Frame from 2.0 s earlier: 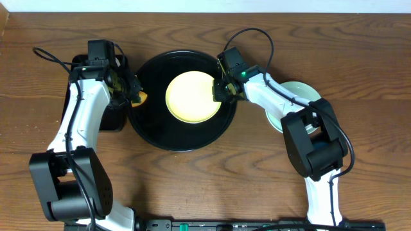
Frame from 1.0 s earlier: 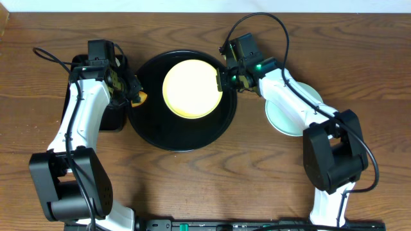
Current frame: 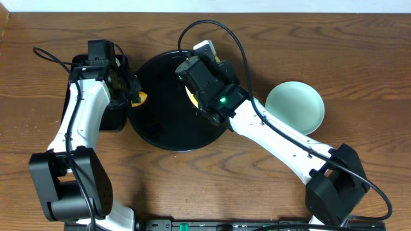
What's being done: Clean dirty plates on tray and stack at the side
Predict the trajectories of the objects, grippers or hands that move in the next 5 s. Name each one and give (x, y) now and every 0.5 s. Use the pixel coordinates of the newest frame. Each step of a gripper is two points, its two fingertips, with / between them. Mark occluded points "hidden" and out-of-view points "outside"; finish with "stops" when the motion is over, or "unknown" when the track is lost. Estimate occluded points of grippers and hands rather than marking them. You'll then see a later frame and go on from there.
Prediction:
yellow plate: (204, 82) (204, 84) (210, 93) (236, 98) (239, 99) (239, 99) (239, 99) (235, 98) (224, 96) (217, 92) (244, 90)
robot's right gripper: (221, 65)/(221, 65) (217, 66)/(217, 66) (227, 73)/(227, 73) (283, 73)/(283, 73) (297, 75)/(301, 75) (268, 72)/(284, 72) (254, 81)/(267, 80) (248, 87)/(256, 86) (246, 90)/(246, 90) (242, 76)/(242, 76) (273, 81)/(273, 81)

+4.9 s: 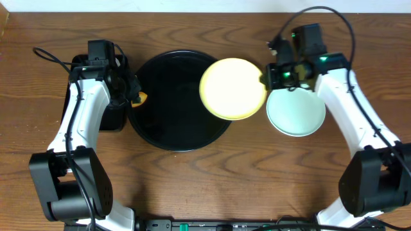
yellow plate: (233, 89) (285, 95) (294, 101) (295, 108) stops
green and orange sponge: (136, 95) (136, 95) (131, 88) (125, 81) (114, 90) (103, 101) (98, 106) hidden (98, 106) stops
robot's left gripper: (133, 94)/(134, 93) (133, 94)/(134, 93) (132, 93)/(134, 92) (121, 84)/(123, 83) (86, 87)/(89, 86) (83, 100)/(103, 88) (77, 101)/(100, 86) (91, 109)/(117, 100) (107, 127)/(132, 120) (94, 116)/(123, 113) (100, 123)/(131, 128)
robot's right gripper: (261, 79)/(261, 79) (319, 93)/(319, 93) (317, 109)/(317, 109) (322, 117)/(324, 118) (307, 88)/(334, 98) (290, 80)/(319, 85) (276, 67)/(303, 69) (272, 68)/(300, 69) stops

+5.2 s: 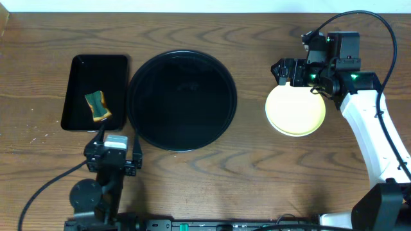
robot's left gripper: (106, 127)/(136, 131) (114, 131)/(141, 134) stops
robot's right gripper: (272, 68)/(300, 69) (272, 68)/(300, 69) (272, 68)/(300, 69) (272, 68)/(300, 69) (273, 70)/(301, 72) (286, 76)/(320, 69) (287, 125)/(322, 114) (286, 135)/(320, 125) (289, 135)/(324, 127) stops

